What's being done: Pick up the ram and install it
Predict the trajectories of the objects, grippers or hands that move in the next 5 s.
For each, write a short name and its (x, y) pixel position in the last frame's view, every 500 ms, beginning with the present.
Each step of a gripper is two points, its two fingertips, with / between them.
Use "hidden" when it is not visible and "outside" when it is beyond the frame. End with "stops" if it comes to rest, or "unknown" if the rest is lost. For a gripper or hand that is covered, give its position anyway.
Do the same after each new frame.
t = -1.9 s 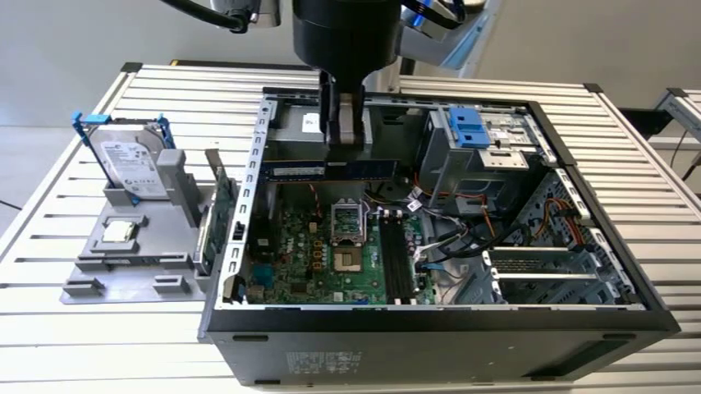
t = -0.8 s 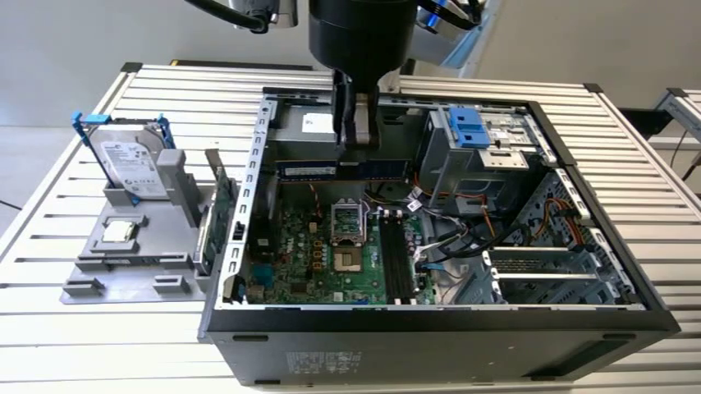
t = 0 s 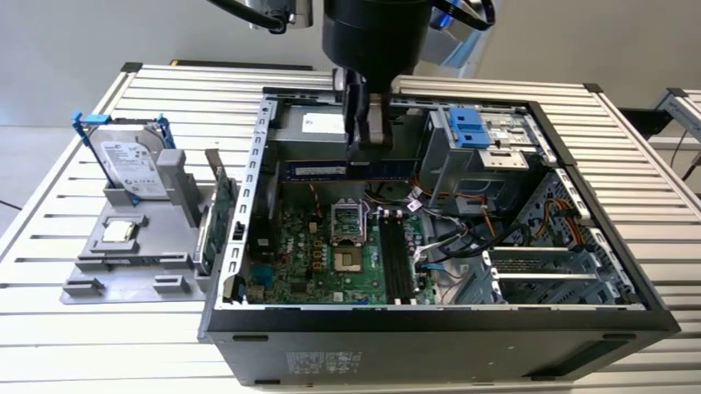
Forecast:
blue RAM stick: (352, 171) (358, 170) (366, 170) (374, 170) (380, 170) (385, 170) (393, 170) (409, 171) (425, 171) (439, 171) (453, 171)
gripper: (357, 172)/(357, 172) (362, 172)/(362, 172) (370, 172)/(370, 172) (379, 172)/(379, 172) (383, 172)/(383, 172) (385, 172)/(385, 172) (394, 172)/(394, 172) (409, 172)/(409, 172) (428, 173)/(428, 173) (442, 173)/(442, 173) (456, 173)/(456, 173)

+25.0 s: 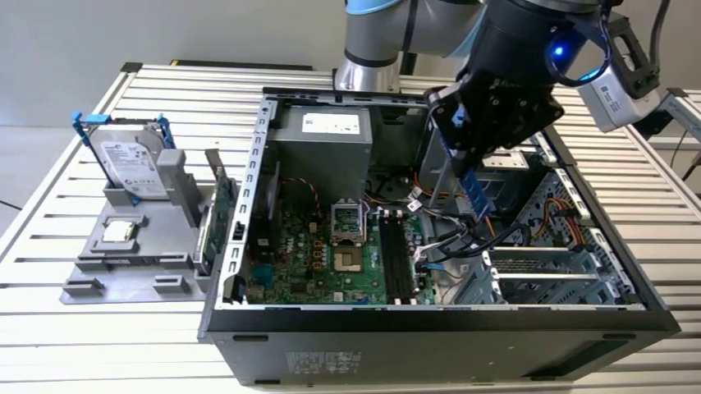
blue RAM stick: (466, 174) (464, 176) (463, 178) (462, 180) (461, 183) (459, 185) (458, 187) (458, 189) (457, 192) stops
gripper: (462, 171)/(462, 171) (460, 172)/(460, 172) (460, 174)/(460, 174) (459, 176)/(459, 176) (458, 178)/(458, 178) (457, 180)/(457, 180) (456, 182)/(456, 182) (456, 184)/(456, 184) (455, 186)/(455, 186) stops

